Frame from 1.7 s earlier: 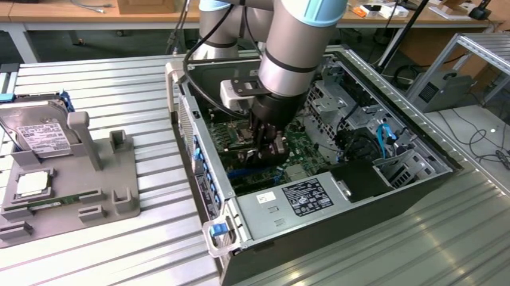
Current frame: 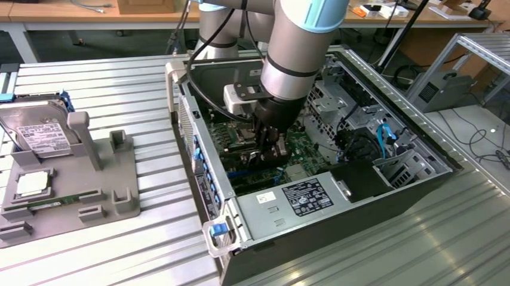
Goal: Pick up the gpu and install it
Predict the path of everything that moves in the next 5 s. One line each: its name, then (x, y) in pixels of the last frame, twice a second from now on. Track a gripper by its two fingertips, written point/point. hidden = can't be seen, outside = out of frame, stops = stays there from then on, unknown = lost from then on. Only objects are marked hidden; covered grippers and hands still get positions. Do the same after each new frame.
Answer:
gripper: (258, 155)/(260, 161) (260, 155)/(262, 162) (260, 156)/(263, 163) (261, 155)/(264, 162) (260, 153)/(263, 159) (257, 152)/(260, 158) (255, 151)/(258, 157) (252, 150)/(255, 156) stops

